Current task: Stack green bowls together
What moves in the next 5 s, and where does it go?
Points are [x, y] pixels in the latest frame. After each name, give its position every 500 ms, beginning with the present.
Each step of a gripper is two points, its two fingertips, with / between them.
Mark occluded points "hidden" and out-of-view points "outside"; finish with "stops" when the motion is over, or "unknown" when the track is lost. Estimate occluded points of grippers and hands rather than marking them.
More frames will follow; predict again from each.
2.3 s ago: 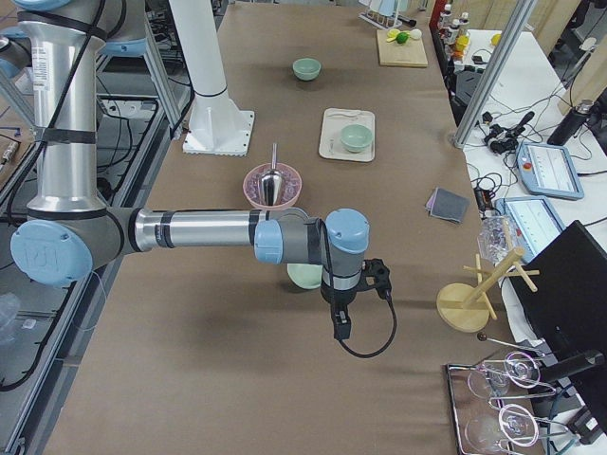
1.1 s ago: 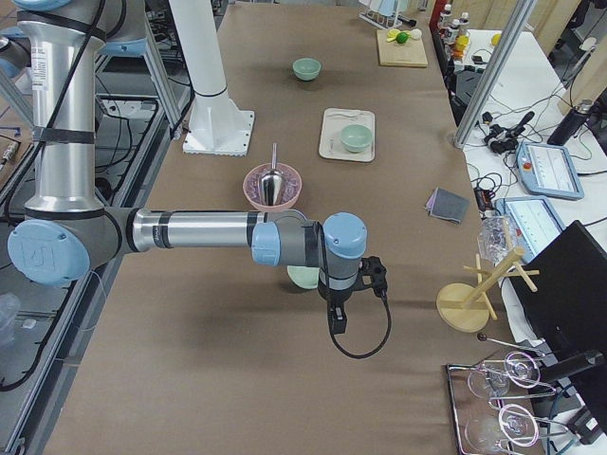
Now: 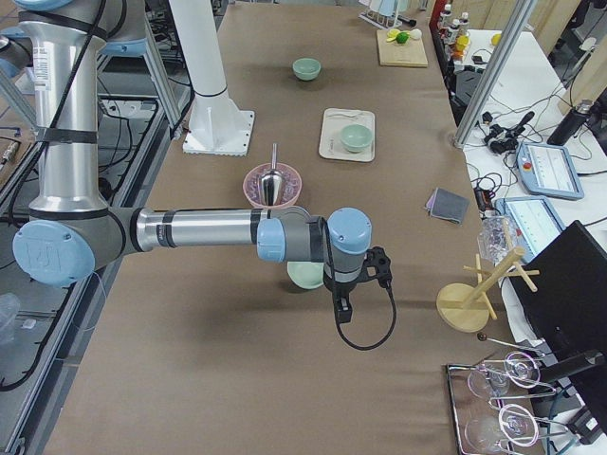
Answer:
green bowl: [306, 69] [306, 69] [306, 69] [306, 69] [306, 69] [306, 69] [306, 69] [308, 71] [312, 74] [329, 85] [350, 98]
robot's left gripper: outside/[331, 0] outside/[330, 1] outside/[332, 3] [338, 6]/[336, 11] [337, 23]/[338, 28] [330, 40]/[329, 46] [319, 55]/[317, 62] [313, 61]/[311, 66] [311, 66]/[311, 67] [321, 75]/[321, 75] [345, 91]/[345, 91]
robot's right gripper: [333, 284]/[340, 317] [333, 279]/[343, 310] [341, 264]/[349, 294] [355, 219]/[360, 246] [359, 198]/[361, 221] [341, 225]/[343, 248] [332, 238]/[334, 262] [333, 241]/[334, 265] [329, 251]/[332, 276] [319, 266]/[323, 292] [316, 274]/[320, 301]

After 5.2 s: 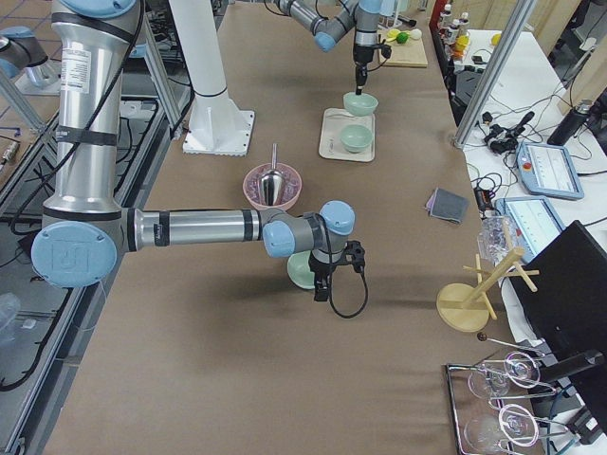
green bowl: [360, 104] [374, 112] [374, 120] [364, 128] [357, 133] stops
green bowl: [309, 268] [309, 268] [309, 268] [309, 268] [309, 268] [309, 268] [312, 266] [315, 263] [316, 262] [318, 259] [329, 237]
robot's left gripper: [355, 96]/[355, 96] [370, 103]/[370, 103] [369, 112]/[369, 112] [360, 114]/[360, 114] [353, 117]/[354, 120] [354, 107]/[360, 113] [361, 95]/[367, 99] [361, 91]/[368, 95] [360, 90]/[366, 94] [359, 89]/[365, 92] [353, 78]/[358, 82]
robot's right gripper: [313, 273]/[318, 300] [315, 272]/[319, 298] [316, 270]/[320, 294] [316, 270]/[320, 294] [316, 271]/[319, 293] [316, 274]/[318, 289] [316, 282]/[317, 283] [319, 278]/[320, 281] [318, 275]/[320, 292] [320, 282]/[320, 283] [331, 260]/[331, 262]

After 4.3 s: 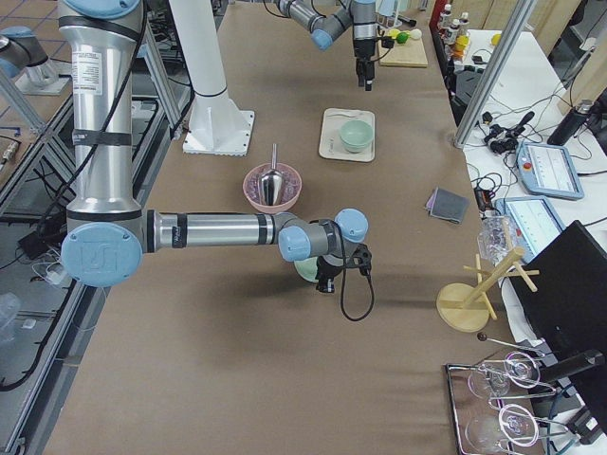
green bowl: [316, 263] [321, 256] [339, 212] [358, 162] [364, 139] [361, 134] [358, 129] stops
robot's left gripper: [359, 89]/[366, 93] [358, 86]/[364, 90] [348, 67]/[350, 71] [343, 49]/[342, 56] [340, 34]/[335, 42] [340, 32]/[335, 40] [340, 32]/[335, 40] [341, 31]/[336, 39] [342, 24]/[338, 31] [343, 3]/[339, 11] outside
robot's right gripper: [318, 278]/[320, 291] [322, 276]/[322, 277] [350, 234]/[350, 235] [372, 178]/[372, 179] [366, 144]/[366, 145] [364, 136]/[364, 137] [361, 133]/[360, 134] [360, 129]/[358, 137] [378, 138]/[373, 160] [375, 216]/[376, 244] [356, 290]/[363, 323]

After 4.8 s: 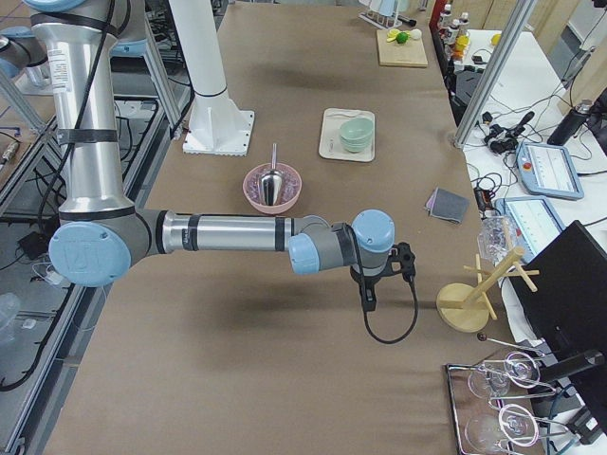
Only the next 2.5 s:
robot's right gripper: [361, 271]/[366, 302] [352, 302]/[361, 336] [357, 302]/[368, 336] stops

